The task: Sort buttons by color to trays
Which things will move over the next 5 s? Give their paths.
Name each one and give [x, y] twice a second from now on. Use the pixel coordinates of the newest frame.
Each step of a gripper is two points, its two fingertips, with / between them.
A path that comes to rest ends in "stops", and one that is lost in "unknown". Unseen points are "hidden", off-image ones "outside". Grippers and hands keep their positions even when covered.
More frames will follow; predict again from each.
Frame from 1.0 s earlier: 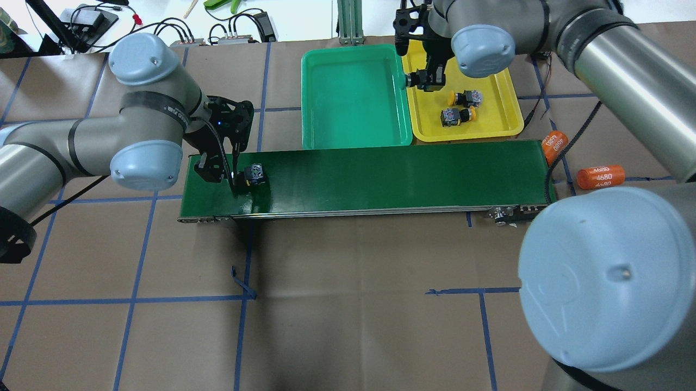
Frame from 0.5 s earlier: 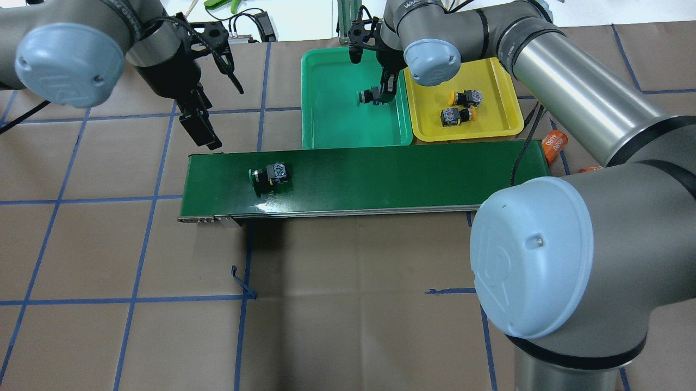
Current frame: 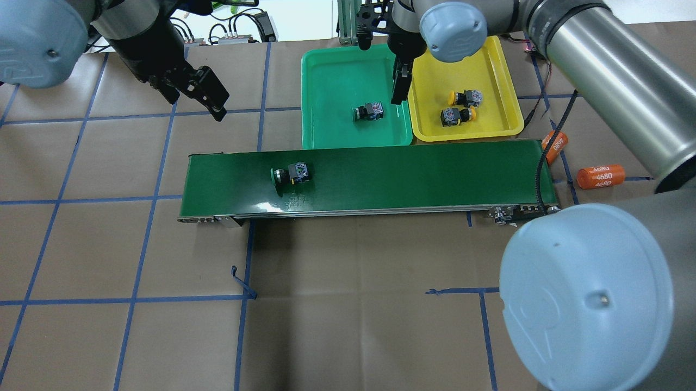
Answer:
green push button: [290, 174] [313, 173] [335, 172] [355, 172] [375, 172] [403, 171] [425, 169] [442, 158] [446, 131] [450, 104] [432, 78]
robot's left gripper: [179, 102]/[221, 118] [166, 97]/[218, 97] [163, 95]/[216, 94] [161, 94]/[213, 92] stops
robot's right gripper: [397, 103]/[400, 71] [453, 128]/[449, 93] [470, 165]/[463, 126] [452, 171]/[447, 134] [408, 176]/[407, 141] [402, 182]/[399, 148] [429, 183]/[424, 152] [451, 175]/[448, 160] [473, 160]/[470, 144] [468, 118]/[466, 101] [431, 83]/[430, 67]

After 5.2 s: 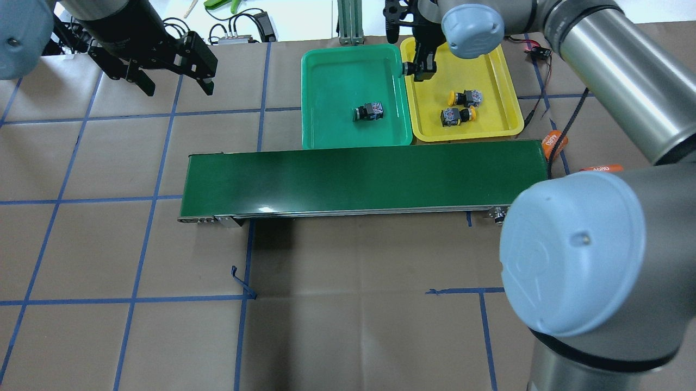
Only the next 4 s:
green push button: [418, 68] [390, 78] [363, 88] [353, 91] stops
robot's right gripper: [410, 79]/[409, 64] [372, 86]/[372, 69] [375, 77]/[374, 44] [414, 77]/[422, 45] [448, 101]/[476, 73] [482, 113]/[534, 103] [495, 102]/[555, 107] [485, 103]/[545, 108] [482, 103]/[542, 107]

